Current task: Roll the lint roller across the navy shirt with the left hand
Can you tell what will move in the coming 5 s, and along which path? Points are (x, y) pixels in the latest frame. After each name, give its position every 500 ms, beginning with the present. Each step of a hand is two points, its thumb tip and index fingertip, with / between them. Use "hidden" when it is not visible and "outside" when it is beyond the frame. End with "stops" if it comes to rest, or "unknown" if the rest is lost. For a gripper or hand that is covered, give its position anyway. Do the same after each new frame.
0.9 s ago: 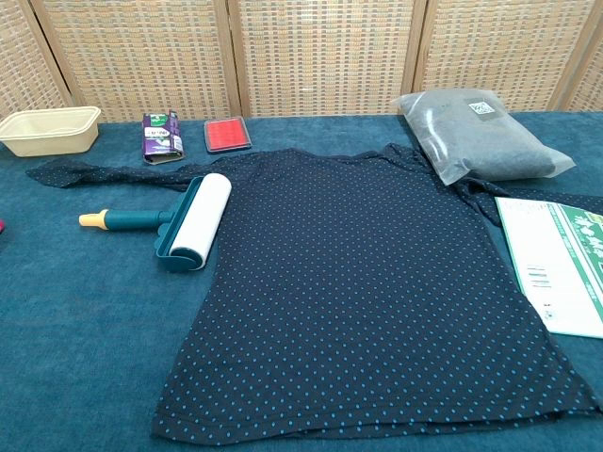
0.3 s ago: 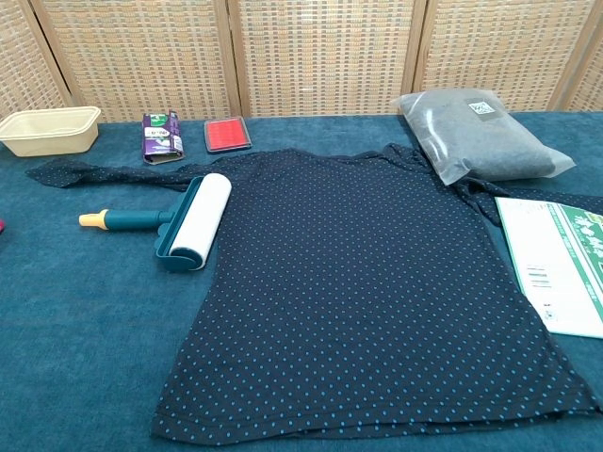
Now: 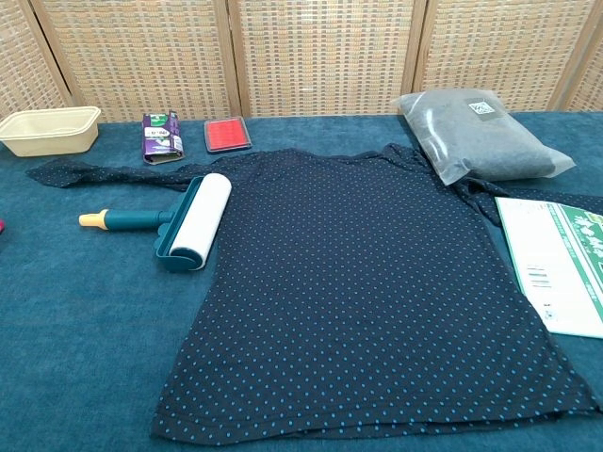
teal and white lint roller: (175, 223) (175, 223) (175, 223) (175, 223) (175, 223) (175, 223) (175, 223) (177, 222) (187, 197) (195, 180) (194, 197)
left robot hand: outside outside outside (41, 196)/(65, 143) (89, 209)/(102, 179) (110, 225)/(125, 198) (122, 234)/(133, 210) (123, 235)/(134, 211) (125, 204)/(140, 182) (128, 180)/(147, 161) (135, 198)/(146, 176)

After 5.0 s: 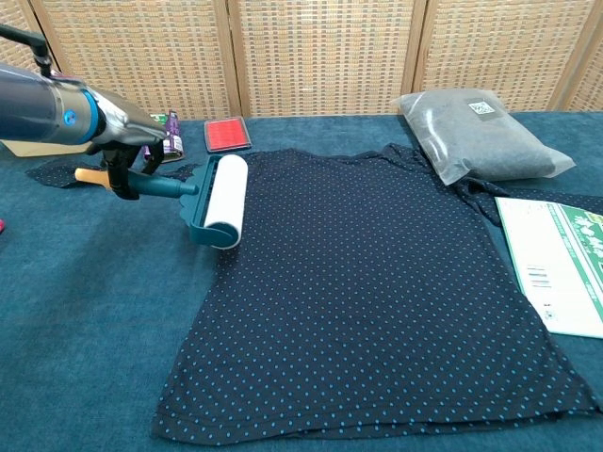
teal and white lint roller: (194, 197) (213, 219) (261, 223) (285, 229) (204, 224) (194, 221) (249, 223) (283, 225) (211, 217) (171, 186) (157, 212)
left robot hand: (135, 198)/(146, 176) (155, 218)/(167, 196) (202, 226)/(212, 203) (225, 235)/(235, 210) (143, 232)/(154, 207) (134, 234)/(143, 209) (188, 236)/(196, 211) (220, 238)/(229, 212) (151, 226)/(159, 202) (110, 196)/(118, 171) (96, 210)/(124, 150)

